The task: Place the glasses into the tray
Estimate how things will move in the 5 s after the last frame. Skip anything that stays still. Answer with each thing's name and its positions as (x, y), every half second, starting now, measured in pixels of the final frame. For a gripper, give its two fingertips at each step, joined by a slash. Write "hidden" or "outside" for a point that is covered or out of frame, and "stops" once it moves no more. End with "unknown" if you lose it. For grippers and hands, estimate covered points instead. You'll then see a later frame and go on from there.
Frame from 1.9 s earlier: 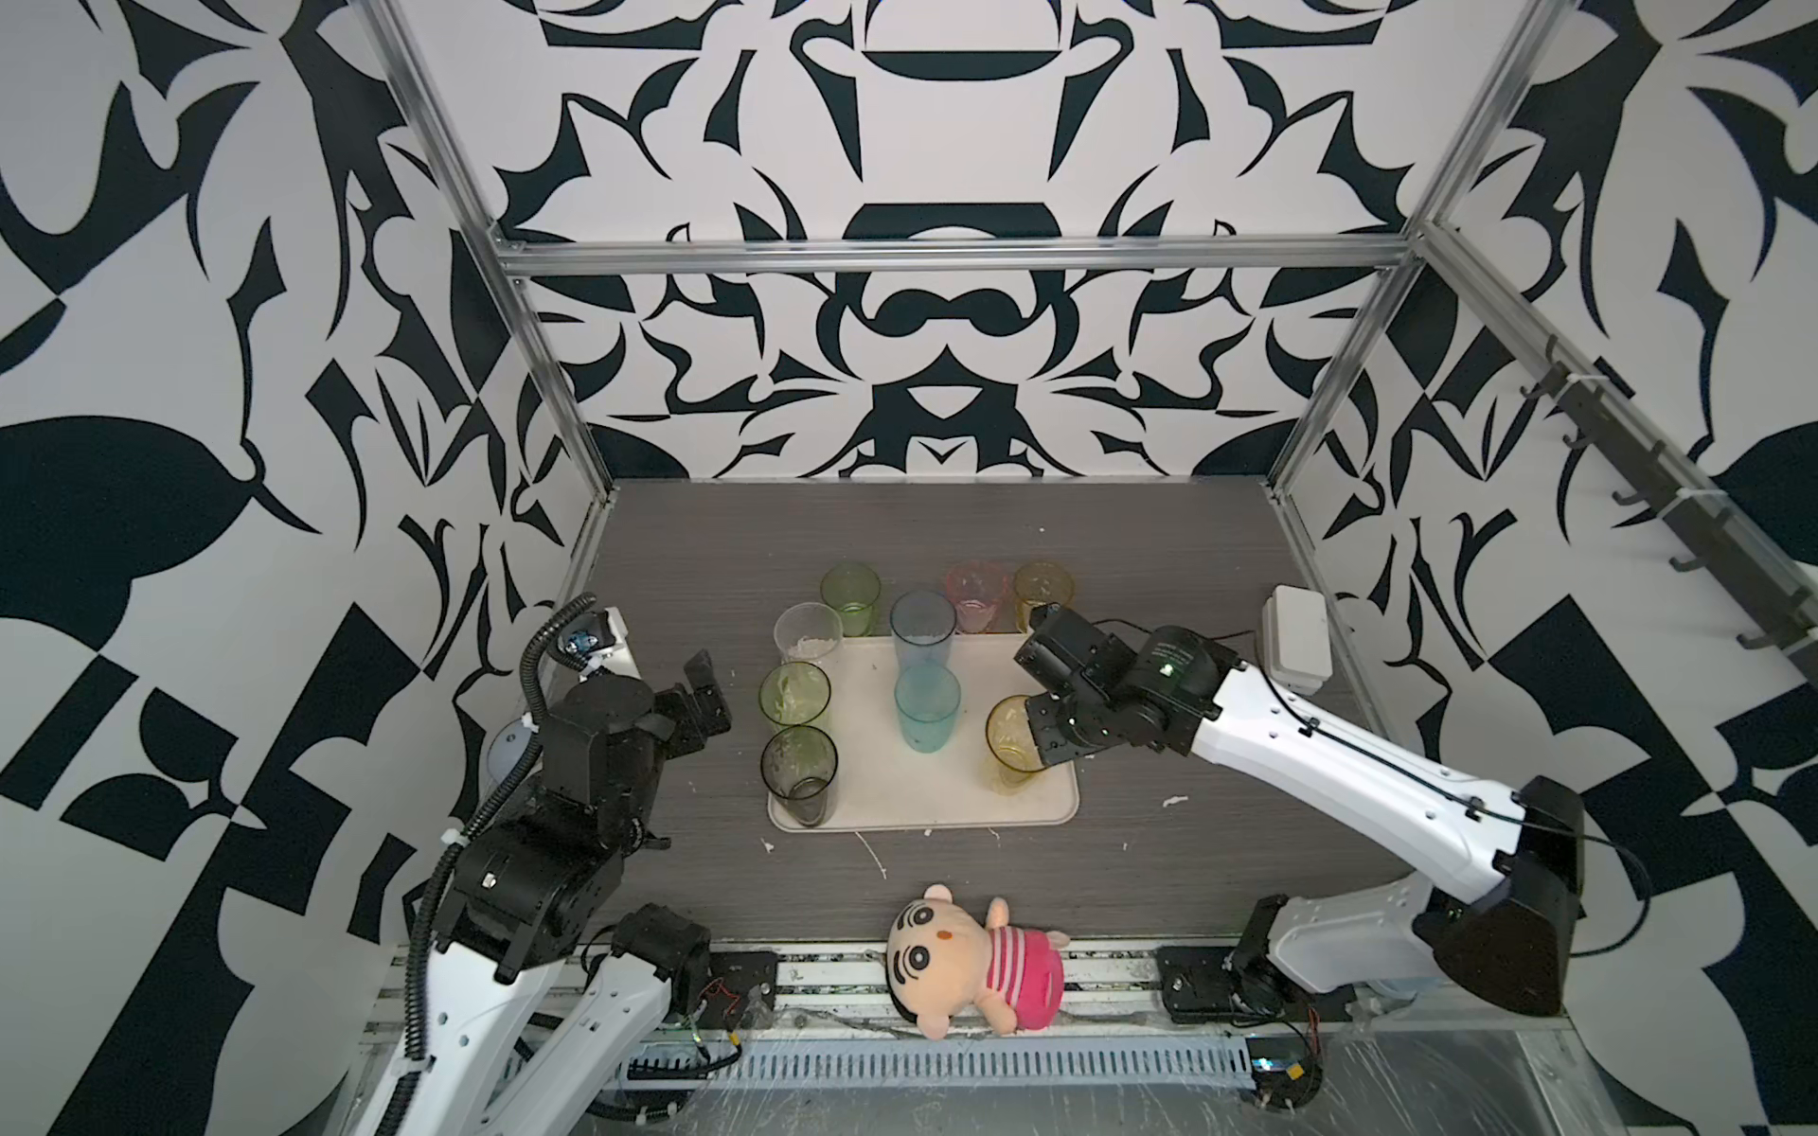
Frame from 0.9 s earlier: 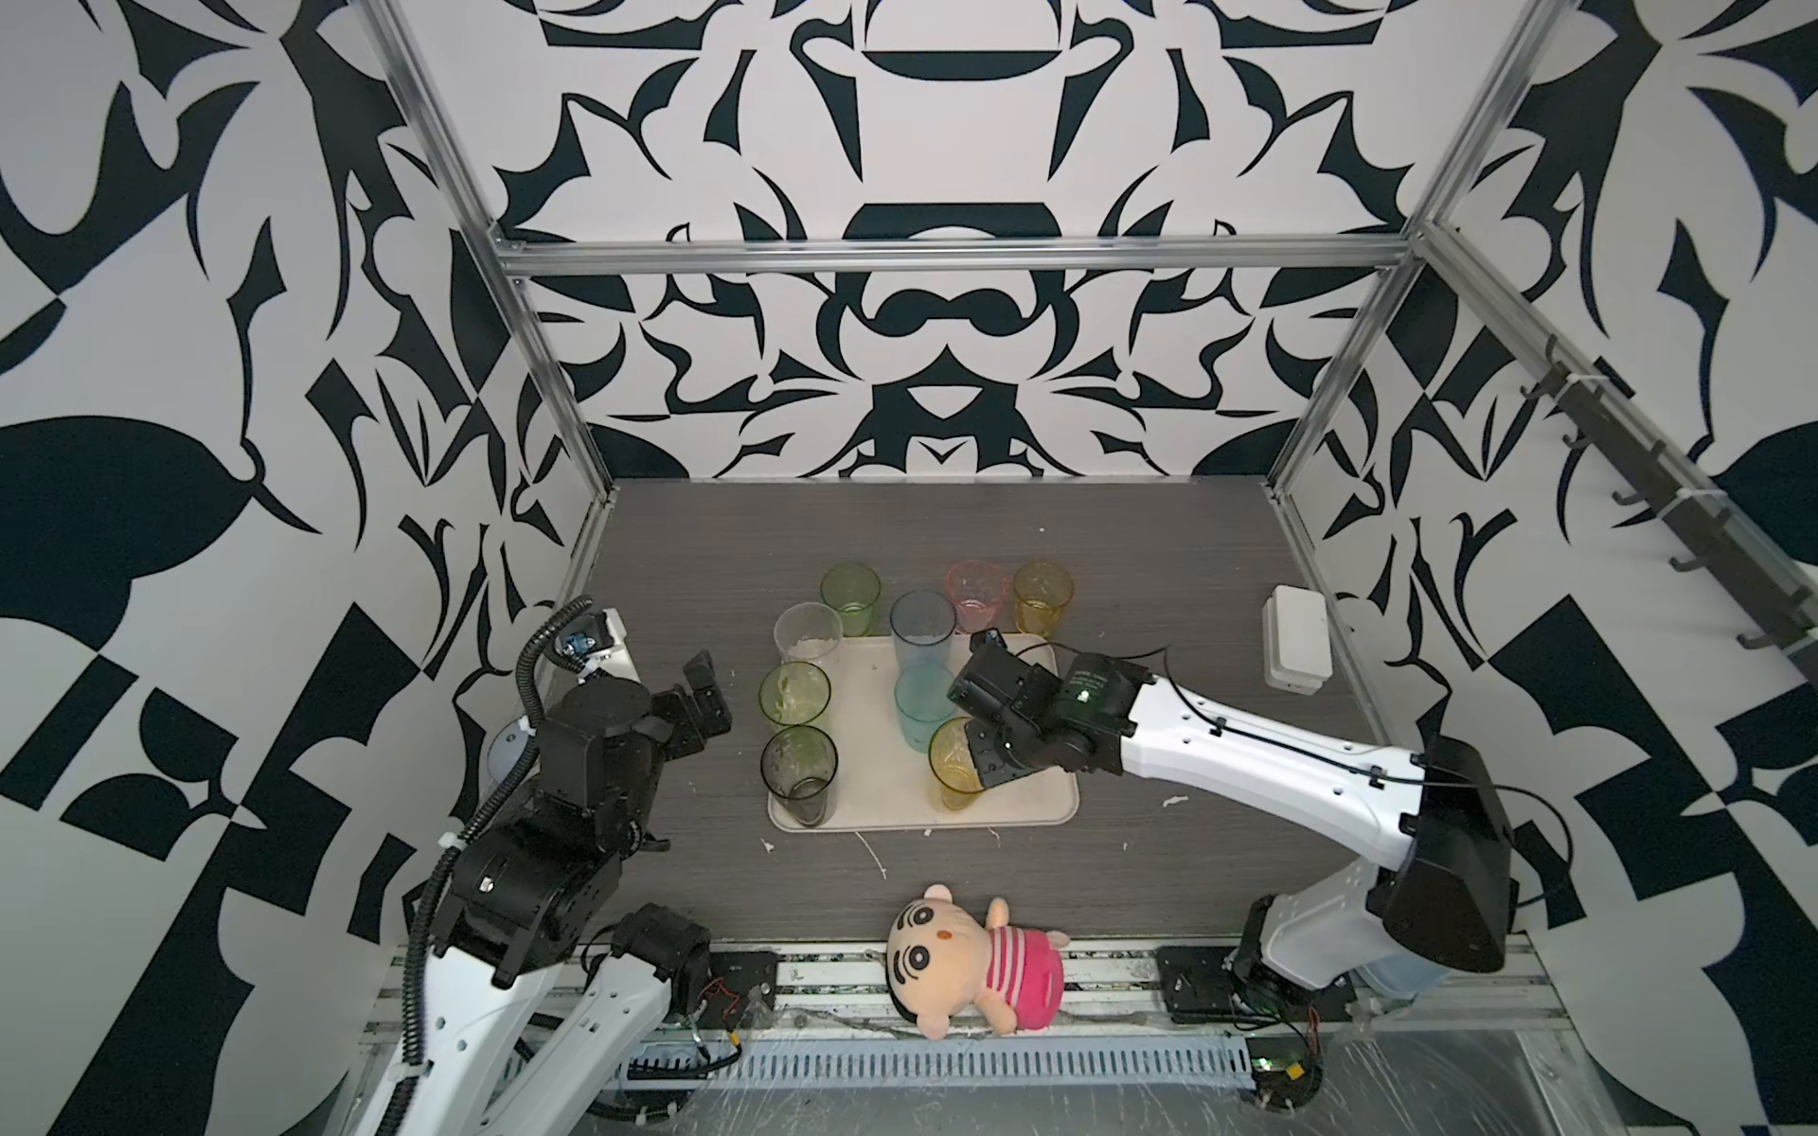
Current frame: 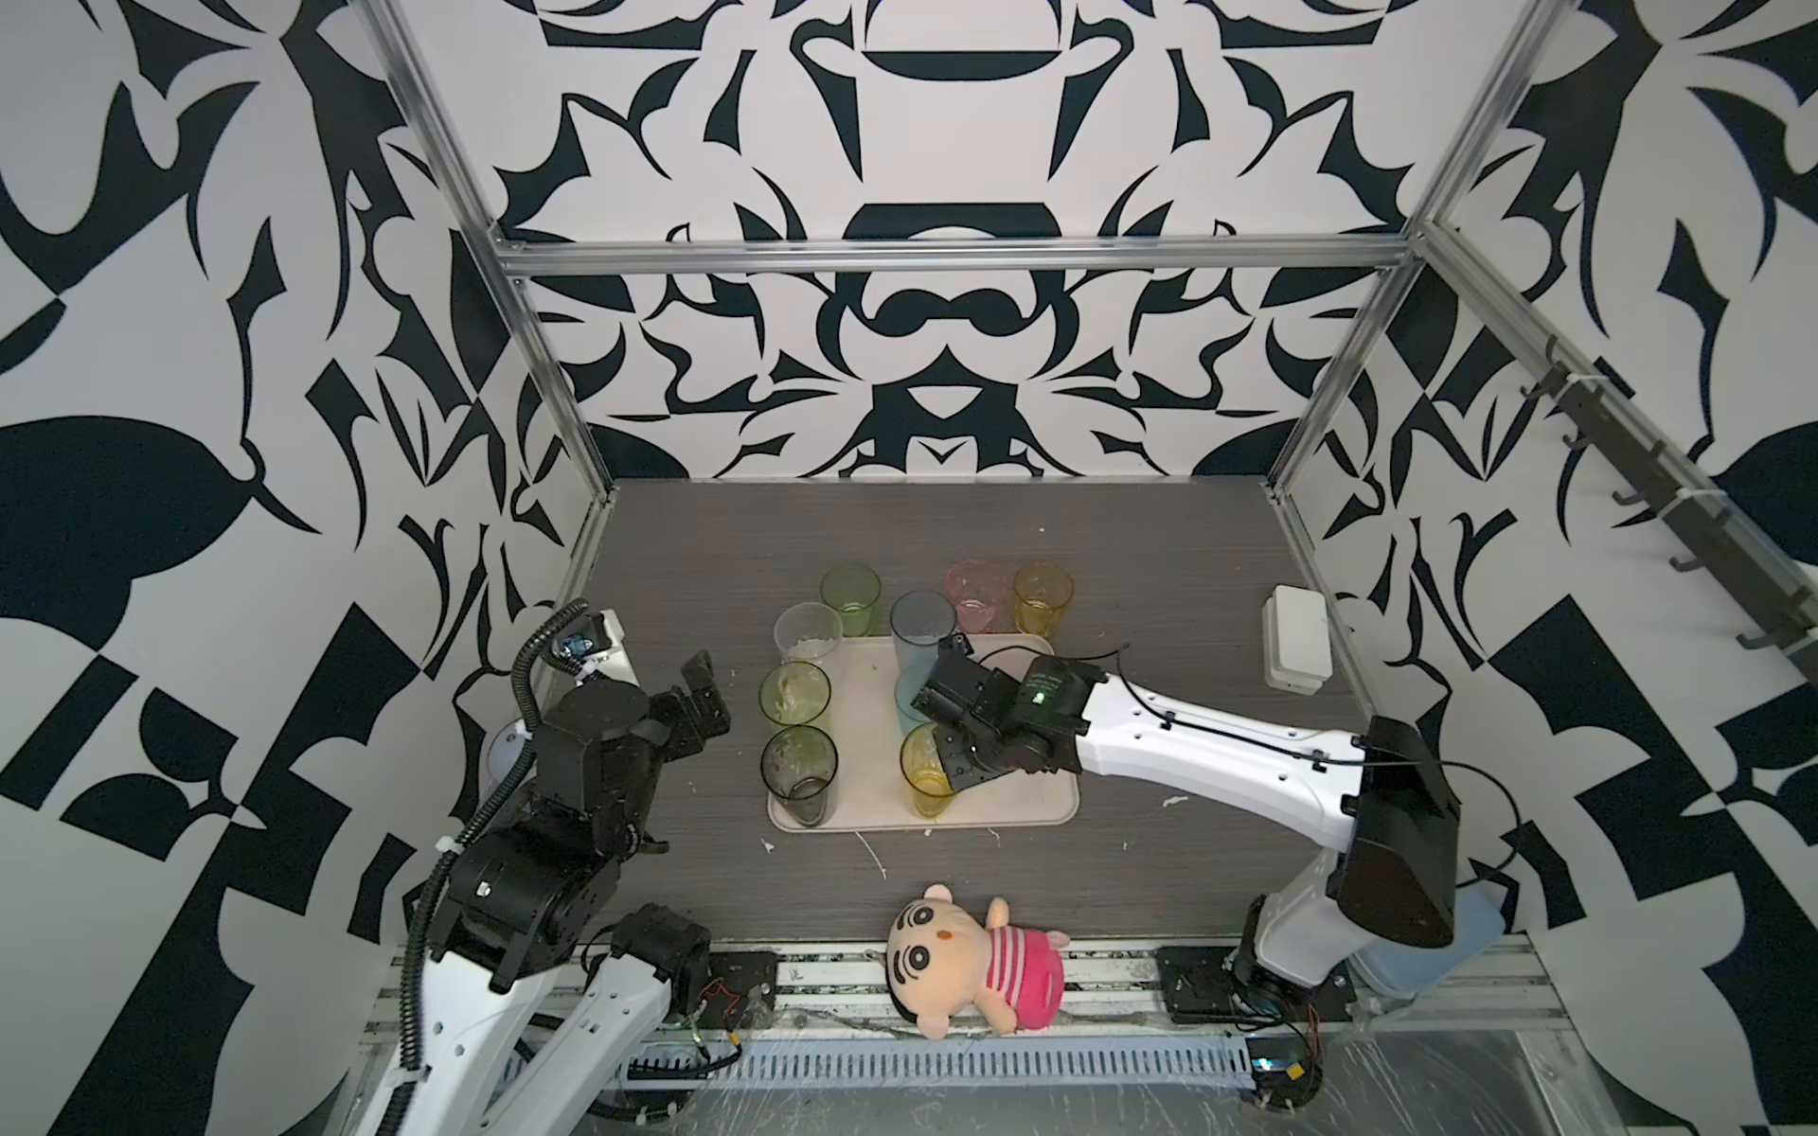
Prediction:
robot's right gripper: (968, 752)/(968, 752) (949, 753)/(975, 745) (946, 701)/(976, 691) (960, 615)/(987, 609) (933, 545)/(956, 538) (902, 536)/(922, 530) (878, 559)/(905, 552) (867, 579)/(894, 571) (861, 575)/(886, 569) stops

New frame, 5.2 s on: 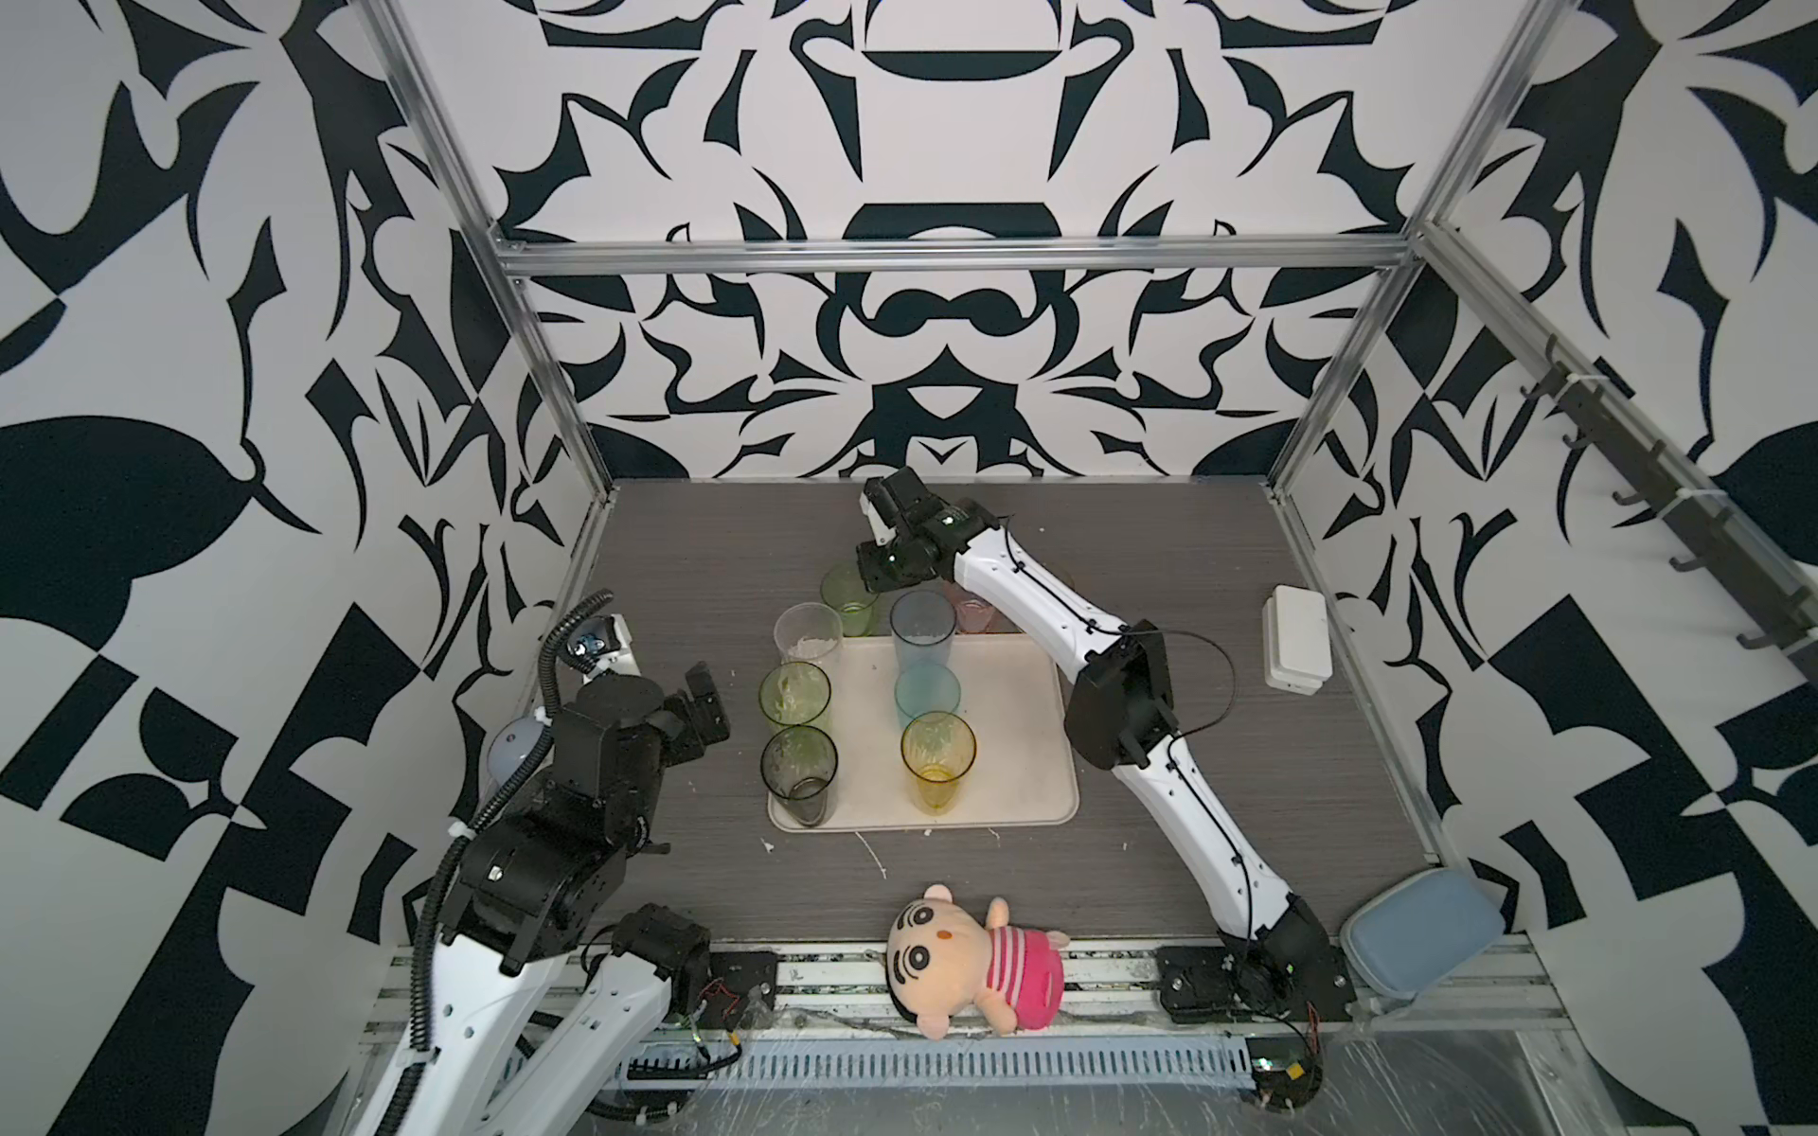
green glass: (849, 596) (849, 596) (847, 586) (852, 551) (892, 513) (973, 536) (1023, 599) (1036, 637) (1027, 652) stops
robot's left gripper: (611, 692)/(705, 667) (611, 692)/(705, 668) (611, 692)/(705, 668) (625, 683)/(717, 661) (639, 669)/(730, 646) (656, 652)/(745, 631) (677, 646)/(762, 625) stops
robot's right gripper: (863, 575)/(873, 573) (867, 579)/(870, 579) (868, 579)/(869, 579) (878, 532)/(878, 532) (929, 496)/(930, 496) (1008, 521)/(1008, 521) (1064, 582)/(1065, 582) (1073, 625)/(1073, 625) (1065, 647)/(1065, 647) (1053, 650)/(1053, 650) (1048, 652)/(1048, 652)

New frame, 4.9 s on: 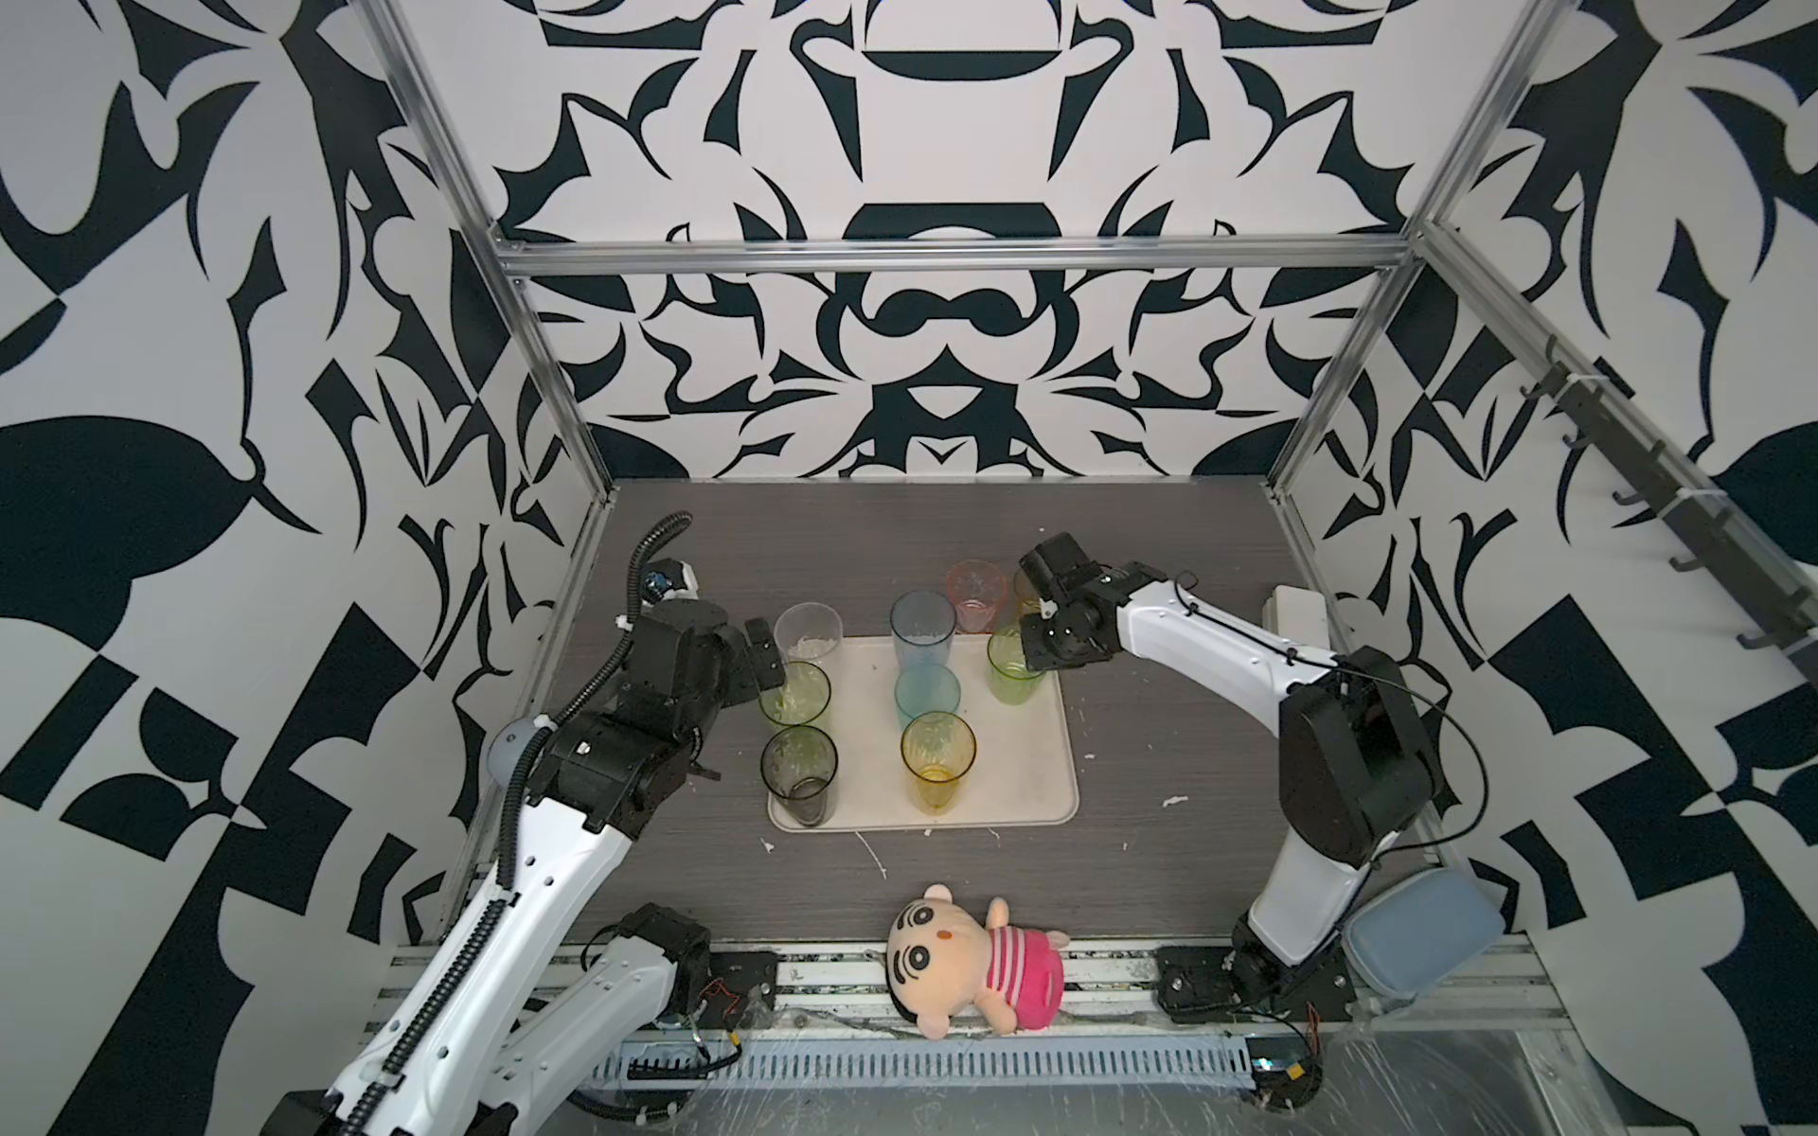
pink glass: (974, 594) (974, 594) (974, 594) (974, 594) (974, 594) (974, 594) (973, 593) (969, 591) (966, 585) (966, 579) (984, 553)
robot's right gripper: (1048, 653)/(1049, 653) (1044, 651)/(1051, 651) (1032, 630)/(1055, 628) (1014, 563)/(1040, 560) (996, 560)/(1020, 556) (984, 565)/(1007, 562) (980, 567)/(998, 565) (982, 571)/(992, 570) (987, 573)/(988, 573) (989, 572)/(989, 572) (1007, 547)/(1008, 547)

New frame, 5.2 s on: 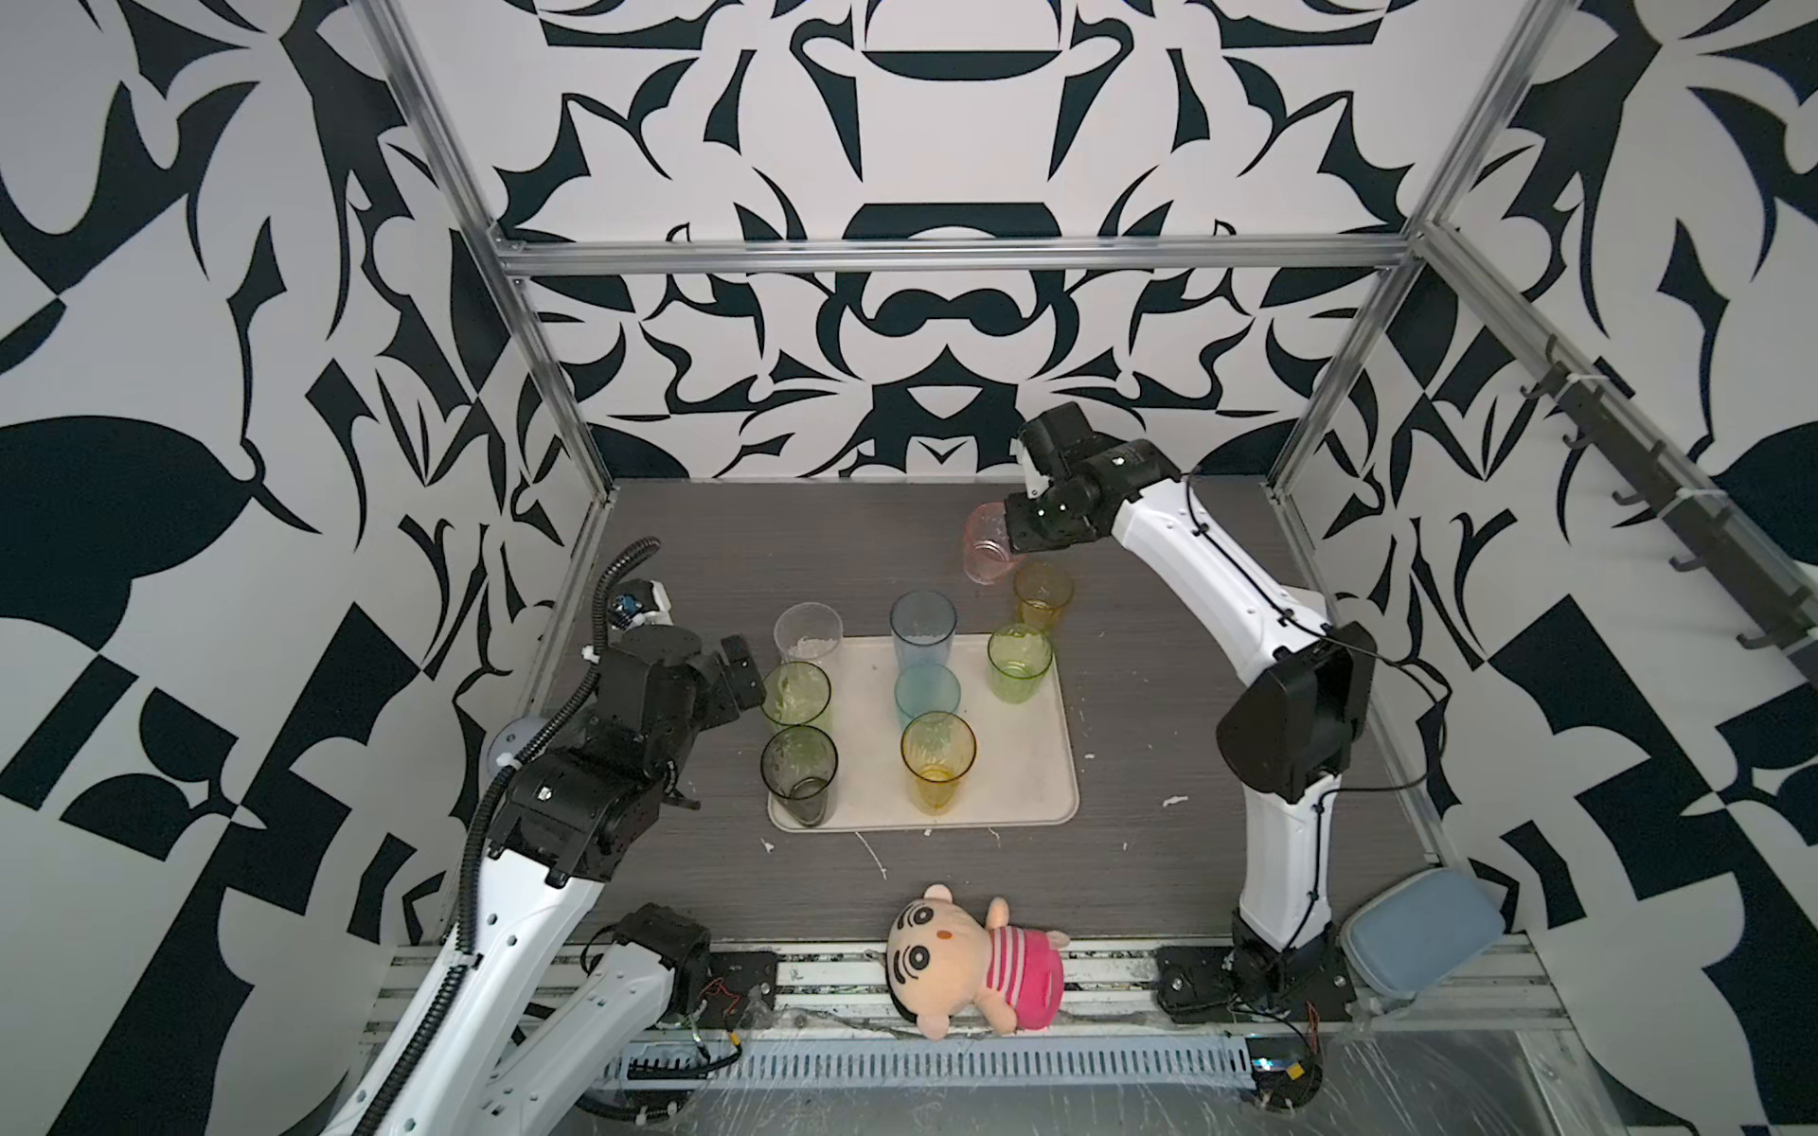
pink glass: (991, 542) (1048, 589) (1099, 660) (1081, 701) (1054, 724) (1040, 730) (1026, 723) stops
robot's right gripper: (1025, 533)/(1025, 533) (1094, 562)/(1094, 562) (1143, 659)/(1144, 659) (1117, 711)/(1117, 711) (1084, 719)/(1084, 719) (1070, 725)/(1070, 725) (1058, 719)/(1058, 719) (1054, 711)/(1054, 711) (1053, 708)/(1056, 708) (1042, 701)/(1065, 699) (1057, 646)/(1083, 645)

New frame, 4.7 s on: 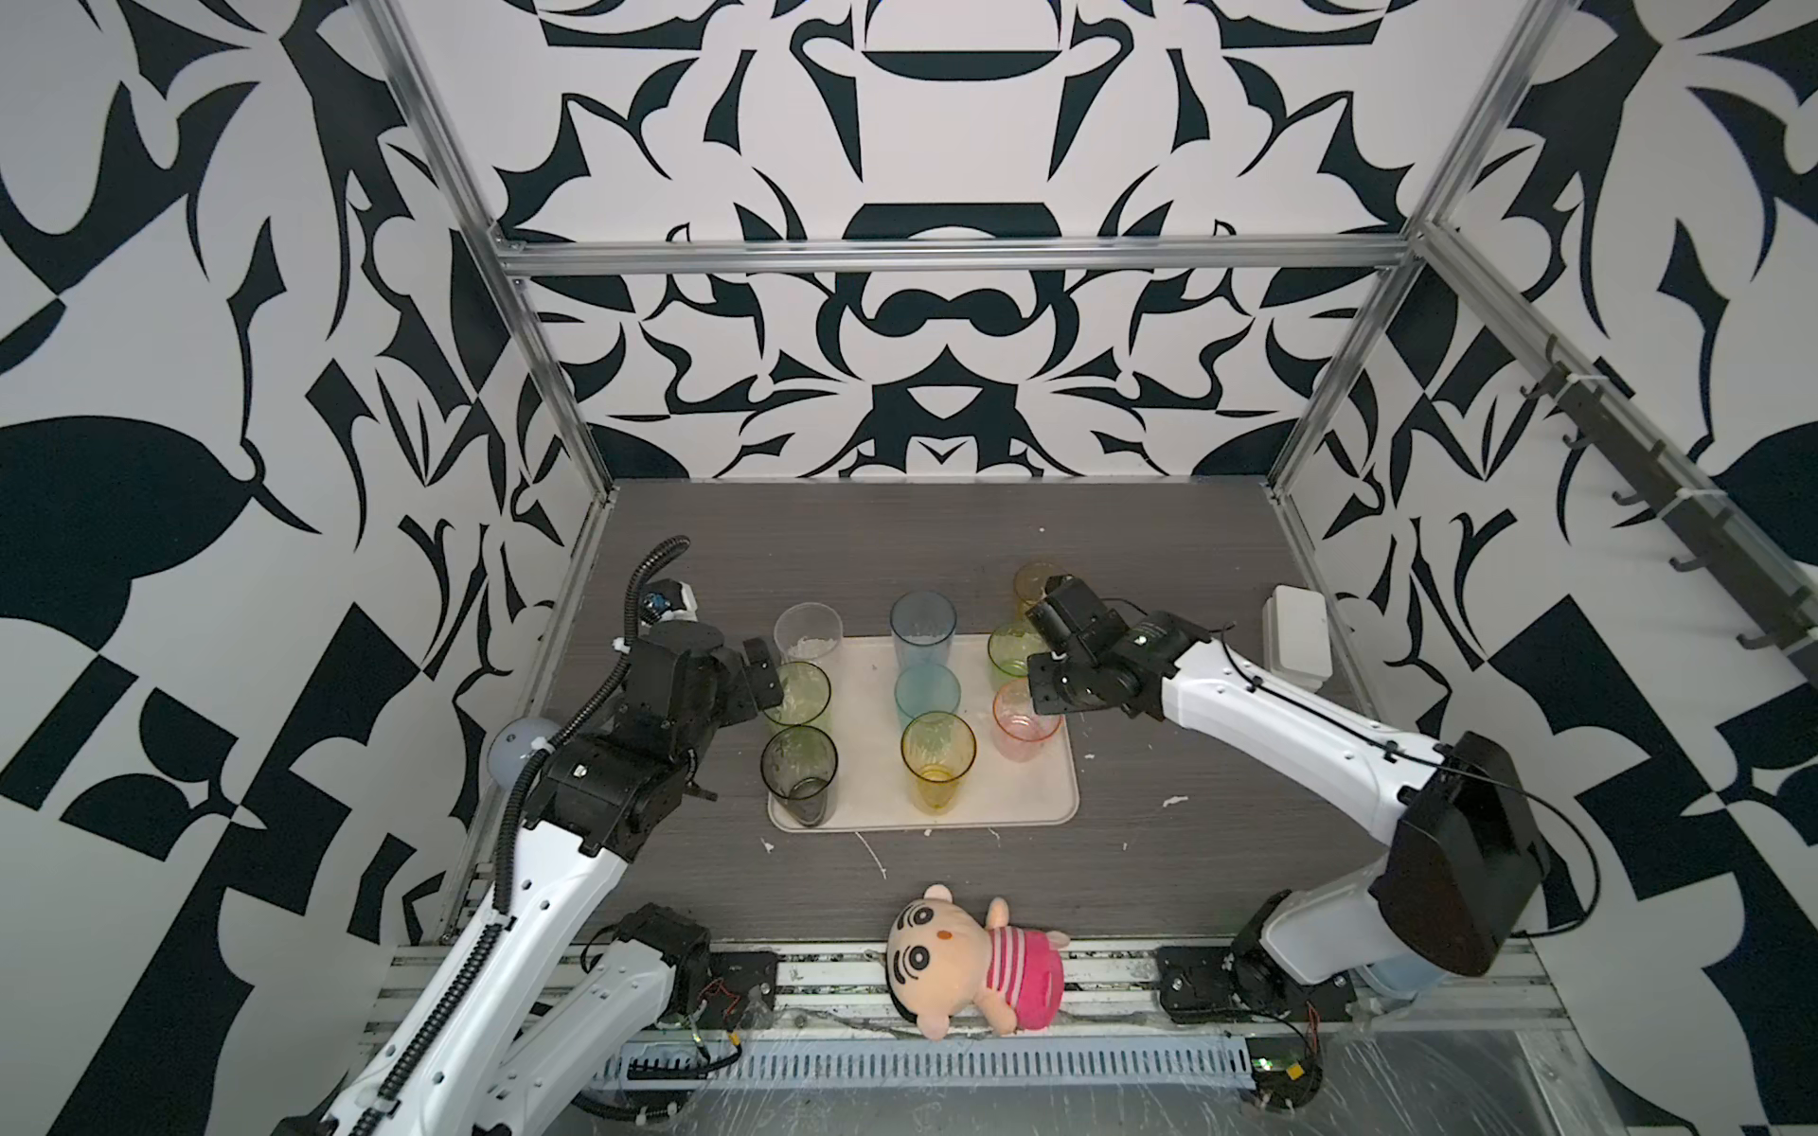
short amber glass: (1042, 596) (1042, 596) (1042, 596) (1042, 596) (1042, 596) (1042, 595) (1042, 594) (1042, 594) (1049, 590) (1078, 582) (1128, 622)
robot's right gripper: (1042, 686)/(1067, 683) (1072, 617)/(1101, 617) (1071, 582)/(1108, 585) (1052, 587)/(1094, 592) (1044, 592)/(1091, 599) (1045, 596)/(1092, 604) (1055, 593)/(1082, 598) (1066, 594)/(1071, 595) (1074, 599)/(1075, 599) (1108, 574)/(1109, 574) (1169, 618)/(1169, 618)

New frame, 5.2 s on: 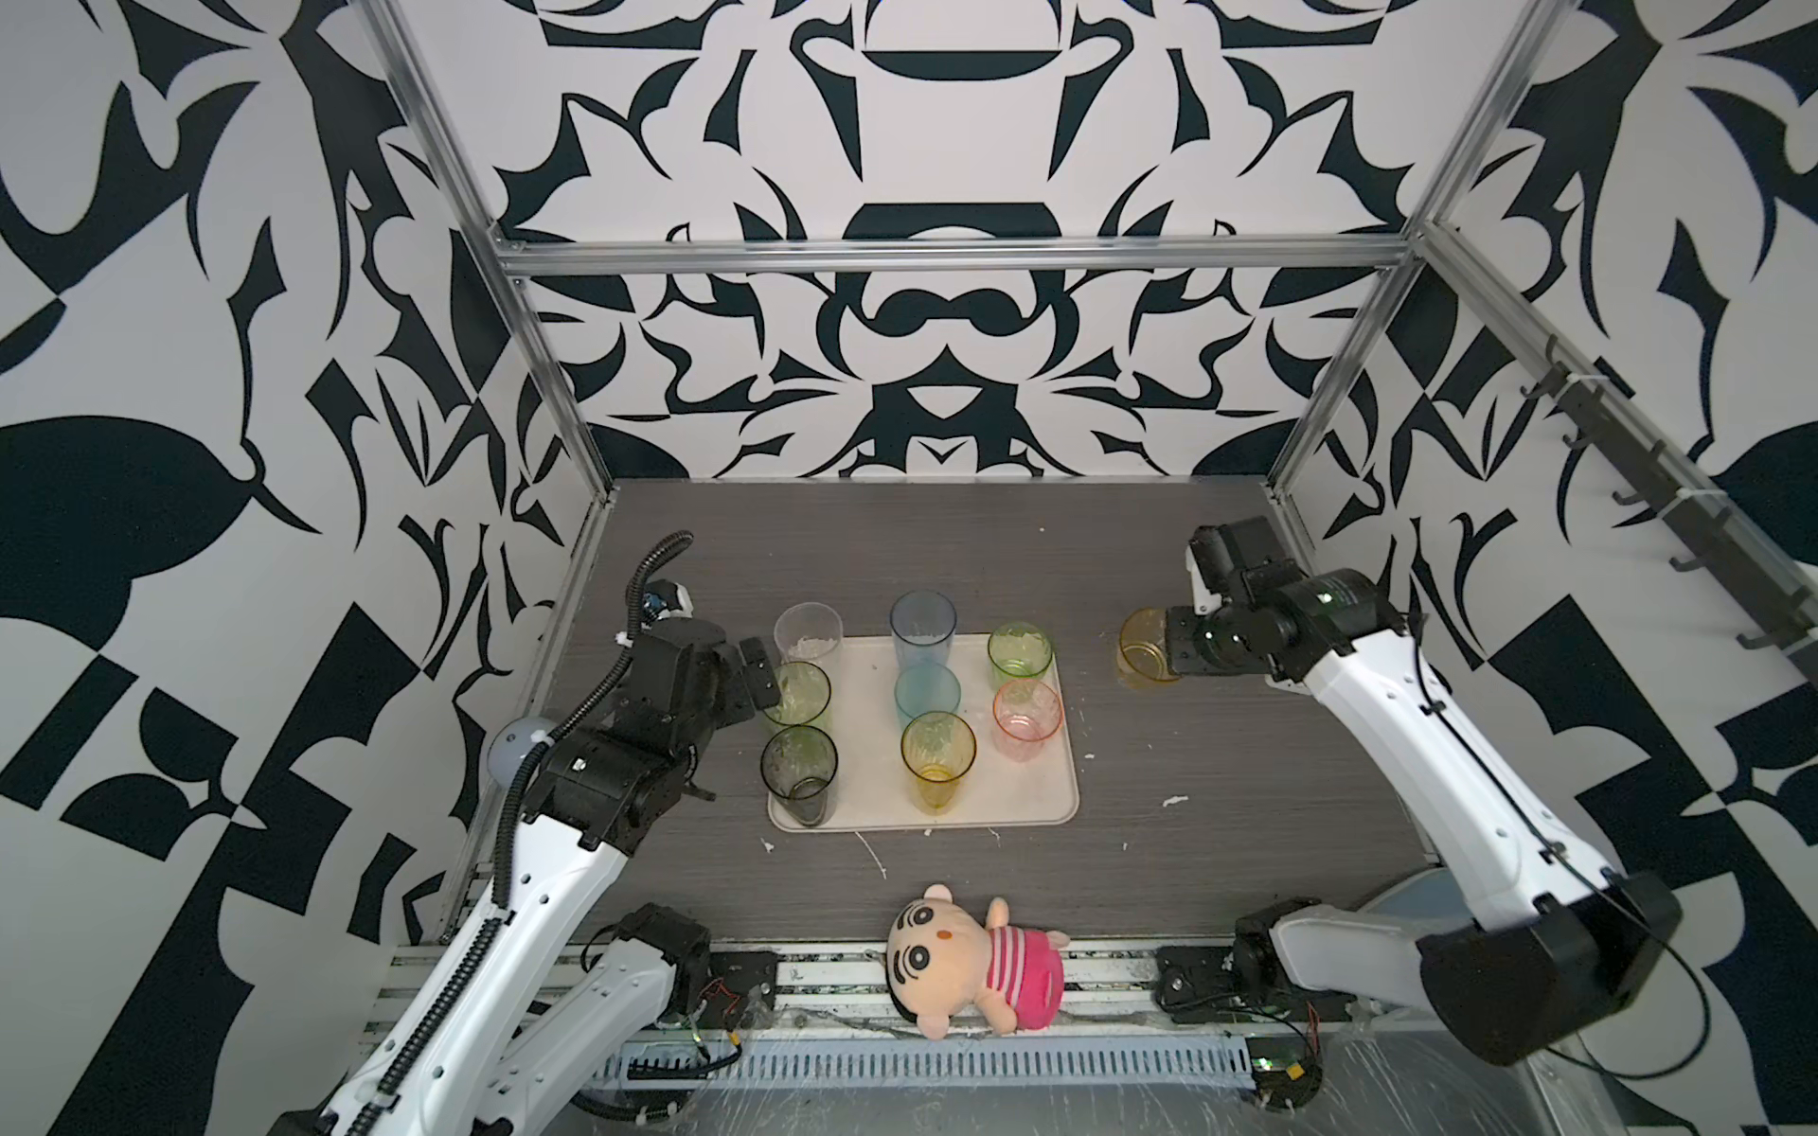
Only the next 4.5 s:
short amber glass: (1150, 648) (1130, 717) (1108, 775) (1079, 784) (1057, 781) (1046, 777) stops
robot's right gripper: (1188, 650)/(1188, 650) (1201, 718)/(1201, 718) (1140, 774)/(1141, 774) (1111, 784)/(1111, 784) (1088, 781)/(1088, 781) (1080, 781)/(1081, 781) (1072, 776)/(1072, 776) (1066, 772)/(1067, 772) (1062, 775)/(1079, 774) (1053, 760)/(1083, 758)

